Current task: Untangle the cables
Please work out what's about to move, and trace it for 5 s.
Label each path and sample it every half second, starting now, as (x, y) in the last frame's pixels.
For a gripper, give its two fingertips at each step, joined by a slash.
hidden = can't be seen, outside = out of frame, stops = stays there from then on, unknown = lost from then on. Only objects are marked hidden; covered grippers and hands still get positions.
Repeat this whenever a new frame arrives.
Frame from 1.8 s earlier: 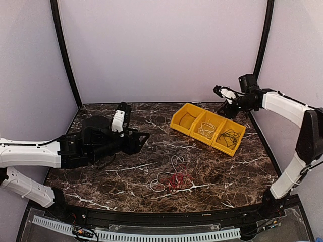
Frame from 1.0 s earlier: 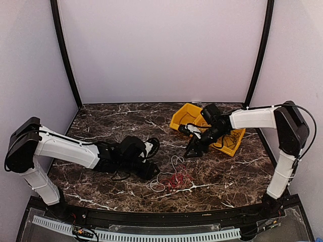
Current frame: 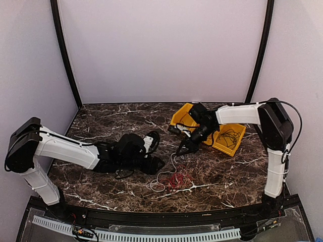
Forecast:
white cable: (166, 174) (169, 159) (182, 116) (207, 82) (210, 84) (211, 88) (208, 113) (208, 118) (211, 113) (208, 122) (207, 129)
robot's left gripper: (154, 160)/(164, 164) (172, 148)/(179, 152) (173, 157)/(174, 157) (169, 162)/(170, 162) (166, 163)/(169, 164) (164, 159)/(169, 161) (161, 158)/(166, 161) stops
robot's right gripper: (177, 155)/(177, 155) (175, 133)/(175, 133) (199, 83)/(199, 83) (224, 52)/(224, 52) (229, 46)/(229, 46) (222, 59)/(222, 59) (217, 81)/(218, 81) (217, 90)/(217, 90) (220, 82)/(220, 82) (216, 102)/(216, 102) (210, 120)/(210, 120)

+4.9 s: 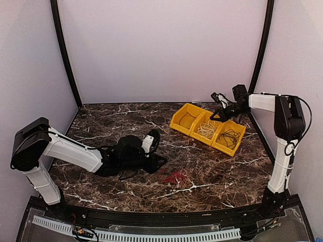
red cable: (175, 178) (175, 178) (175, 178) (175, 178) (174, 176) (169, 164) (148, 137) (123, 121) (141, 149) (156, 164) (159, 164)
robot's left gripper: (161, 158)/(166, 161) (161, 158)/(166, 161) (156, 161)/(161, 163) (156, 170)/(160, 172) (159, 177)/(162, 178) (148, 161)/(148, 161) (116, 133)/(116, 133) (89, 90)/(89, 90) (124, 129)/(124, 129) (137, 140)/(137, 140) (146, 141)/(146, 141)
robot's right gripper: (211, 118)/(211, 118) (211, 121)/(213, 119) (215, 113)/(219, 110) (190, 160)/(190, 152) (185, 177)/(184, 169) (193, 163)/(193, 163) (191, 154)/(191, 154) (197, 159)/(197, 158) (194, 148)/(196, 142) (171, 129)/(171, 119) (151, 139)/(150, 132)

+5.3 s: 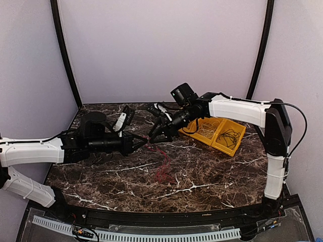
red cable: (161, 164) (162, 164) (159, 157) (157, 147) (160, 147) (162, 144) (180, 141) (185, 151) (181, 152) (181, 154) (184, 154)
robot's left gripper: (147, 141)/(147, 141) (147, 141)/(148, 141) (147, 141)/(148, 141) (153, 134)/(156, 134) (158, 134)/(161, 134) (134, 144)/(134, 144) (104, 143)/(104, 143) (127, 135)/(135, 138) (157, 129)/(163, 134) (168, 131)/(174, 134) (172, 131)/(178, 135)
robot's right gripper: (151, 142)/(150, 137) (150, 142)/(150, 142) (153, 137)/(153, 137) (155, 131)/(155, 131) (162, 124)/(162, 123) (169, 124)/(169, 124) (197, 97)/(197, 97) (191, 120)/(191, 120) (181, 133)/(181, 133) (179, 134)/(178, 134) (179, 134)/(179, 134)

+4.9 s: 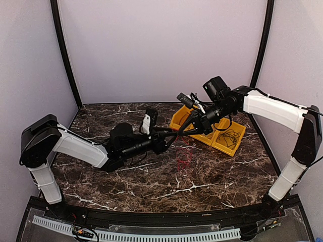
red cable: (184, 154) (183, 155) (181, 156) (176, 147) (173, 134) (181, 124) (195, 142) (181, 139) (180, 116) (182, 99) (188, 107)
robot's left gripper: (172, 131)/(178, 135) (165, 136)/(171, 140) (158, 141)/(164, 146) (169, 133)/(175, 137) (175, 131)/(181, 134) (143, 135)/(148, 135) (133, 130)/(138, 129) (135, 129)/(141, 130) (130, 136)/(135, 137) (128, 140)/(134, 141) (128, 142)/(134, 142)
robot's right gripper: (179, 134)/(179, 134) (179, 133)/(179, 133) (178, 133)/(178, 133) (178, 135)/(178, 135) (180, 116)/(180, 116) (199, 86)/(199, 86) (198, 102)/(198, 102) (185, 119)/(185, 119) (180, 92)/(180, 92) (186, 61)/(186, 61) (185, 89)/(185, 89)

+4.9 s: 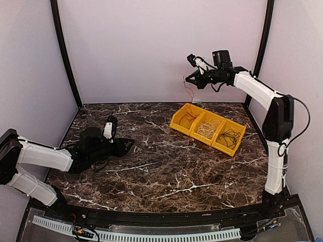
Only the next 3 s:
red cable: (188, 105) (188, 111) (187, 115) stops
robot's left gripper: (128, 141)/(134, 142) (129, 144)/(135, 144) (130, 146)/(136, 146) (131, 147)/(137, 147) (130, 148)/(136, 149) (126, 140)/(134, 141) (113, 120)/(128, 123)
robot's right gripper: (186, 80)/(186, 80) (185, 101)/(185, 101) (194, 114)/(194, 114) (194, 114)/(194, 114) (189, 113)/(191, 112) (199, 106)/(205, 102) (224, 114)/(238, 105)

